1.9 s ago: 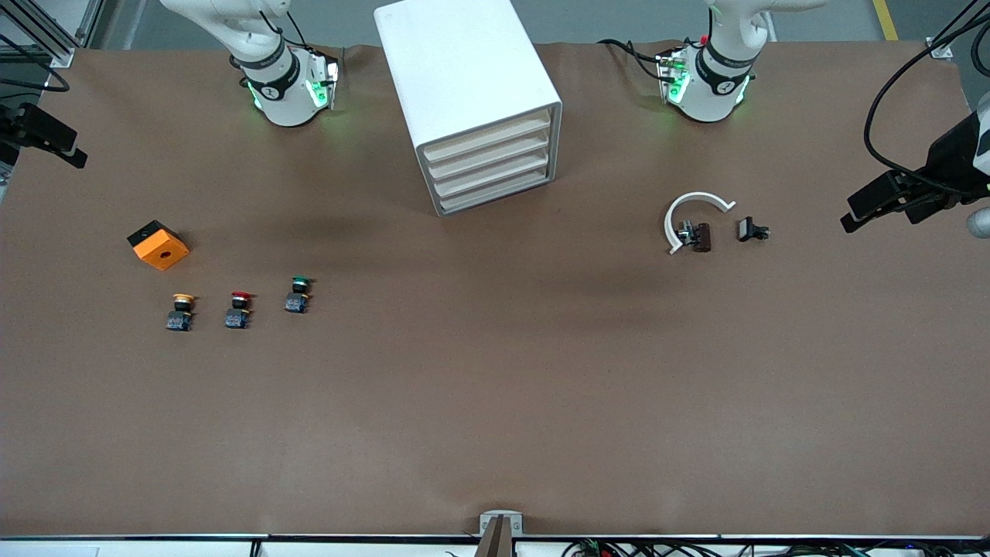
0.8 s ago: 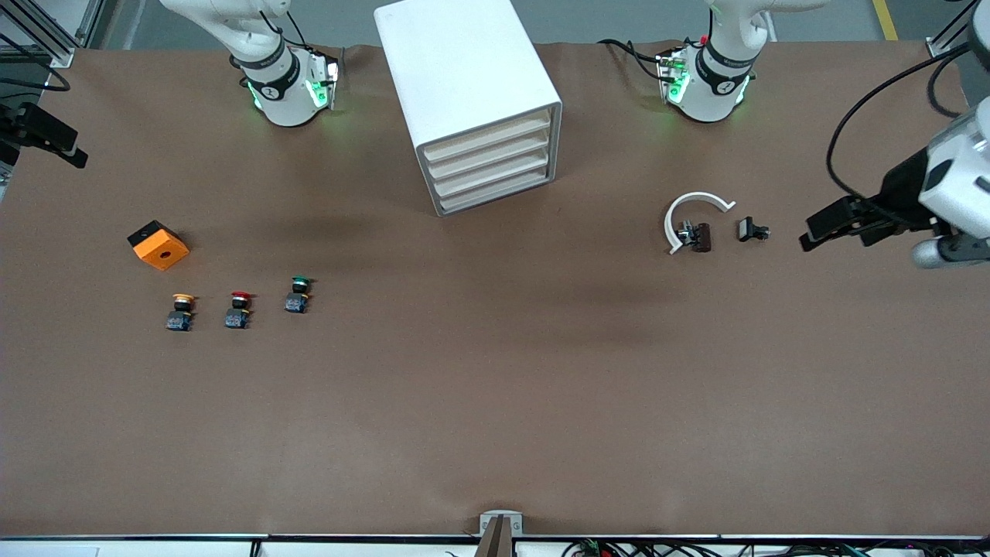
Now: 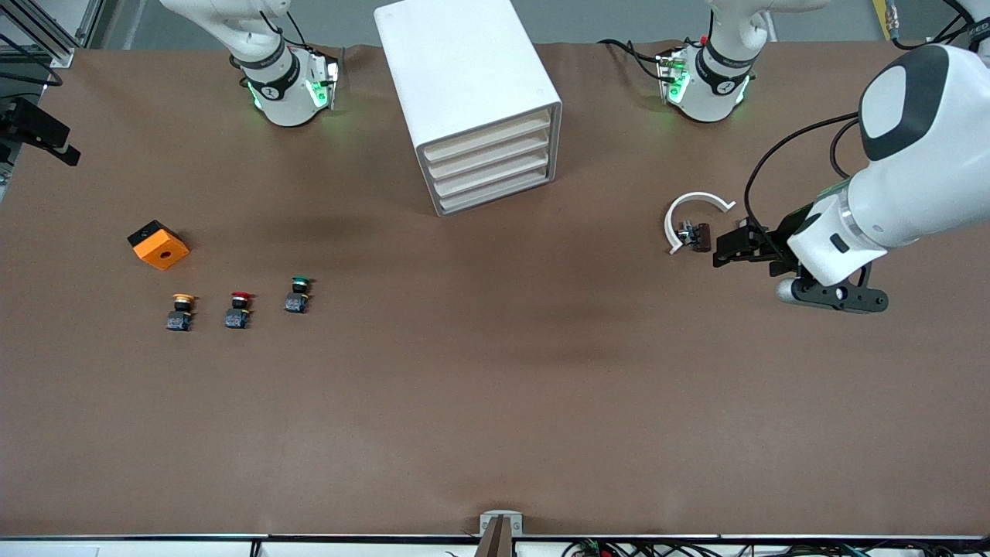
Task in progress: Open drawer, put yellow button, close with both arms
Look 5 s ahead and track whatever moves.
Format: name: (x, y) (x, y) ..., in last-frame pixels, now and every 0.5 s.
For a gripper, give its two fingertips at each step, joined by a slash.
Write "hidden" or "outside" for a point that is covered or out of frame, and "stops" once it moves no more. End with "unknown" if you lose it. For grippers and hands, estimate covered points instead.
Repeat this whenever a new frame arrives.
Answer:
robot's left gripper: (716, 262)/(768, 270) (686, 275)/(733, 265) (664, 284)/(702, 255) (650, 291)/(681, 253) (614, 295)/(635, 253) (597, 280)/(608, 236) (586, 250)/(596, 207) (564, 225)/(576, 182) (551, 226)/(559, 190) (520, 195)/(529, 165) (524, 182)/(530, 156)
robot's right gripper: (9, 156)/(75, 160) (6, 158)/(72, 162) (22, 196)/(82, 202) (19, 246)/(75, 254) (72, 310)/(119, 317) (91, 323)/(134, 329) (130, 323)/(169, 329) (145, 318)/(184, 322) (149, 316)/(187, 319) (153, 313)/(191, 316) (164, 313)/(189, 313)

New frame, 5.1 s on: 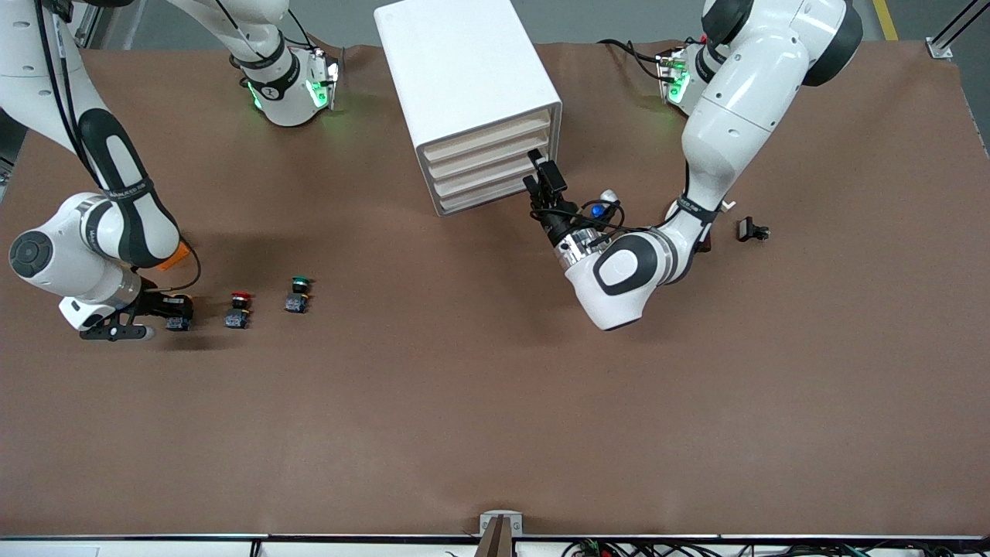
yellow push button: (181, 313) (178, 315) (174, 317) (204, 313) (246, 307) (282, 300) (321, 286) (345, 268) (390, 233) (435, 199) (474, 171)
white drawer: (470, 79) (470, 79) (470, 79) (470, 79) (470, 79) (470, 79) (471, 81) (478, 106) (488, 122) (498, 139) (505, 152)
robot's left gripper: (526, 174)/(531, 150) (528, 157)/(529, 140) (531, 143)/(531, 130) (532, 135)/(531, 123) (527, 124)/(526, 114) (526, 117)/(526, 115) (526, 118)/(526, 116) (534, 131)/(534, 129) (545, 150)/(545, 148) (554, 164)/(554, 161) (567, 180)/(566, 176)
robot's right gripper: (168, 313)/(186, 313) (166, 314)/(184, 314) (164, 315)/(180, 316) (183, 311)/(199, 316) (232, 305)/(247, 315) (271, 296)/(285, 309) (310, 278)/(324, 294) (332, 262)/(345, 280) (377, 238)/(389, 257) (423, 195)/(433, 215) (468, 155)/(475, 175)

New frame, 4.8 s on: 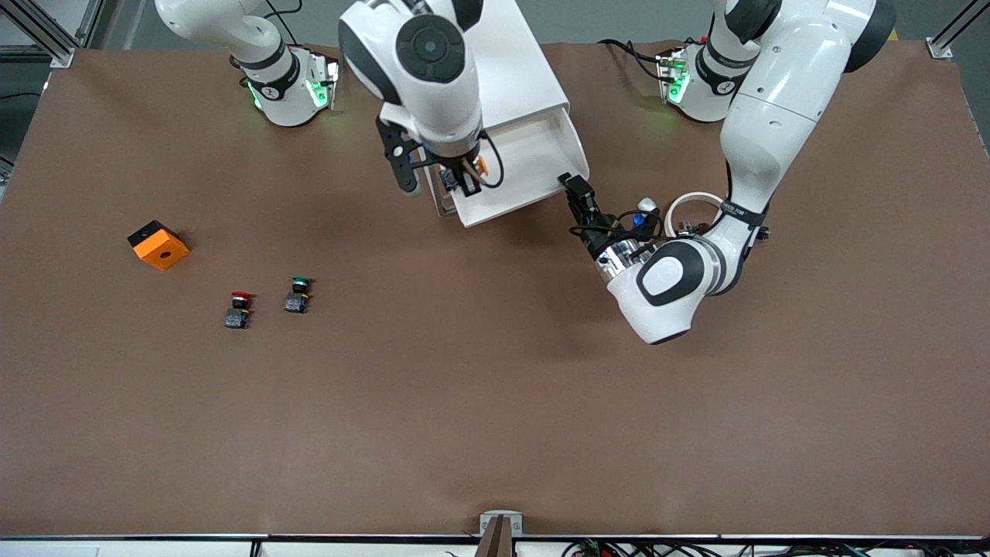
yellow push button: (466, 175) (493, 162) (518, 164) (530, 167) (537, 167) (542, 169) (545, 172) stops
robot's left gripper: (562, 175)/(562, 172) (578, 184)/(578, 180) (578, 188)/(577, 176) (582, 196)/(582, 172) (583, 186)/(590, 157) (605, 180)/(624, 141) (642, 182)/(674, 137) (643, 201)/(684, 163) (633, 226)/(678, 196) (579, 255)/(623, 231) (530, 256)/(575, 236)
robot's right gripper: (456, 167)/(464, 187) (488, 146)/(494, 166) (516, 160)/(521, 180) (531, 153)/(536, 172) (531, 156)/(536, 175) (539, 162)/(544, 182) (536, 153)/(548, 194) (525, 162)/(540, 203) (483, 183)/(507, 225) (391, 216)/(428, 254) (291, 243)/(339, 273)

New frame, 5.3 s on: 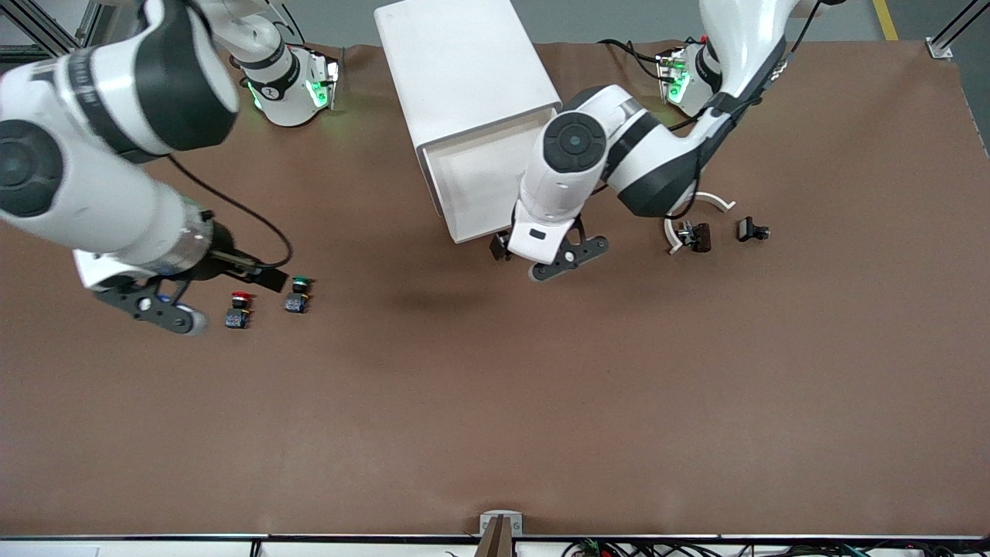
white drawer: (500, 164) (497, 159) (488, 137) (477, 102) (471, 83) stops
robot's left gripper: (506, 254)/(549, 235) (488, 237)/(531, 221) (473, 216)/(515, 202) (453, 185)/(494, 171) (445, 168)/(485, 154) (445, 167)/(485, 151) (450, 180)/(489, 164) (492, 237)/(531, 220) (564, 295)/(604, 279) (674, 333)/(716, 318) (754, 330)/(801, 321)
robot's right gripper: (226, 261)/(279, 282) (138, 246)/(197, 257) (43, 231)/(106, 229) (0, 218)/(65, 216) (7, 219)/(72, 215) outside/(65, 209) outside/(22, 203) outside/(34, 203) outside/(44, 191) outside/(50, 189) (32, 177)/(98, 178)

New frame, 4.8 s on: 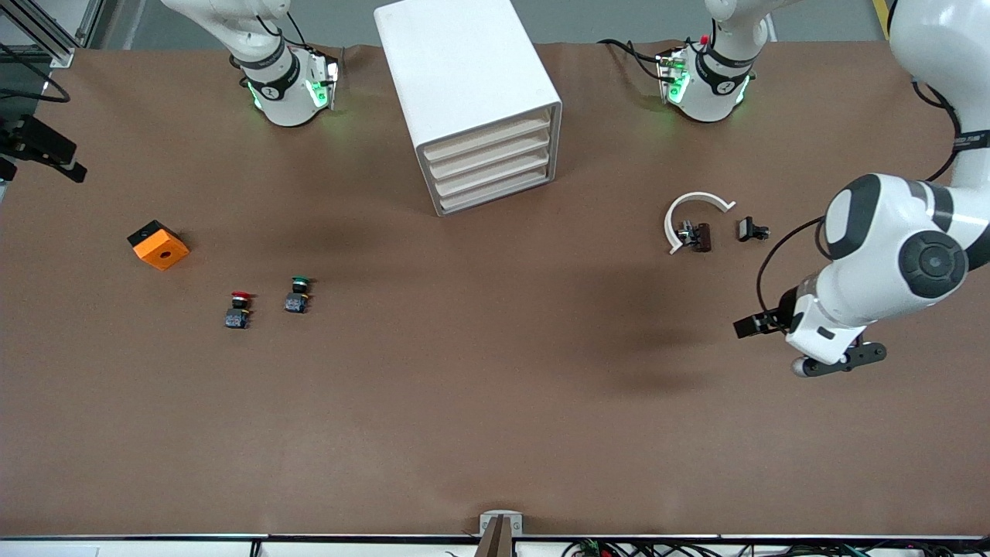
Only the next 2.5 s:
robot's left gripper: (742, 332)/(788, 321) (774, 325)/(824, 320) (798, 298)/(850, 294) (833, 224)/(892, 220) (867, 197)/(933, 192) (867, 197)/(934, 193)
robot's right gripper: (15, 175)/(80, 177) (37, 179)/(103, 179) (17, 179)/(84, 178) stops

